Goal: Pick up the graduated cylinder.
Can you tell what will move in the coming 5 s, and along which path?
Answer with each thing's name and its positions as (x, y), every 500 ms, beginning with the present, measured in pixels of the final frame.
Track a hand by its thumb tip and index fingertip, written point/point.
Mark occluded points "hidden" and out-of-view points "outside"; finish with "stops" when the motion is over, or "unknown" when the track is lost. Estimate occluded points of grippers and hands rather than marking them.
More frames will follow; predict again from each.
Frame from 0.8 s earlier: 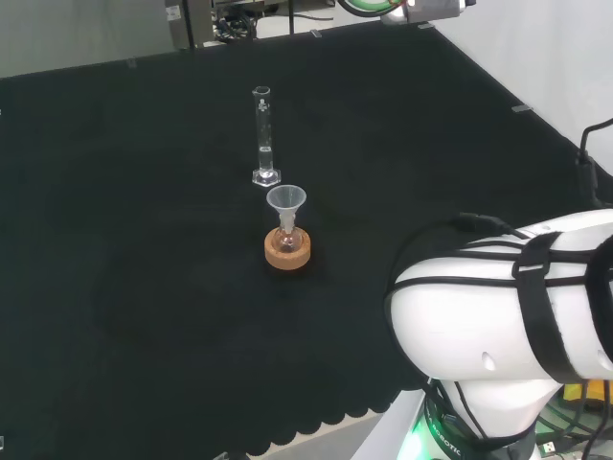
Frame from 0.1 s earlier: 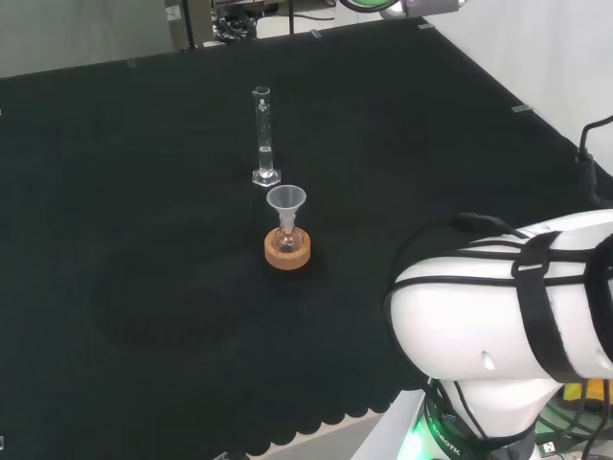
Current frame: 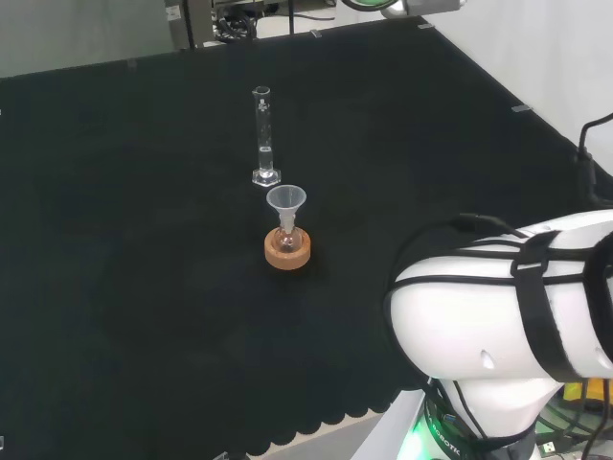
black and white robot hand: outside outside outside (303, 50)/(318, 18) (302, 76)/(316, 46) (292, 85)/(305, 50) (287, 104)/(295, 66) (283, 127)/(286, 86) (280, 130)/(282, 86) (273, 140)/(262, 95) (267, 144)/(260, 99)

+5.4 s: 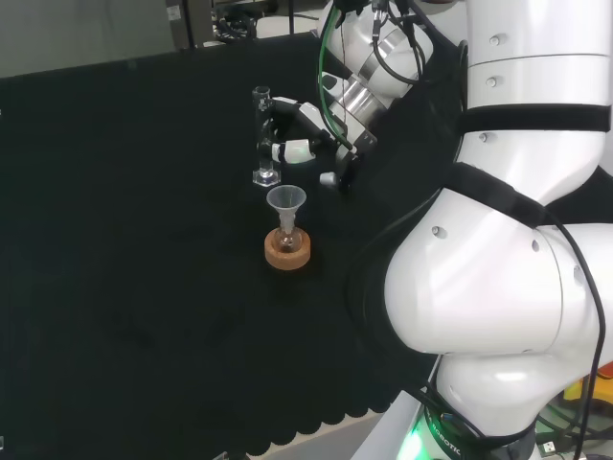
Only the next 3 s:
black and white robot hand: (262, 147)/(259, 103) (257, 145)/(254, 103) (256, 144)/(251, 110) (255, 142)/(248, 116) (254, 139)/(247, 116) (256, 137)/(250, 120) (256, 135)/(254, 122)

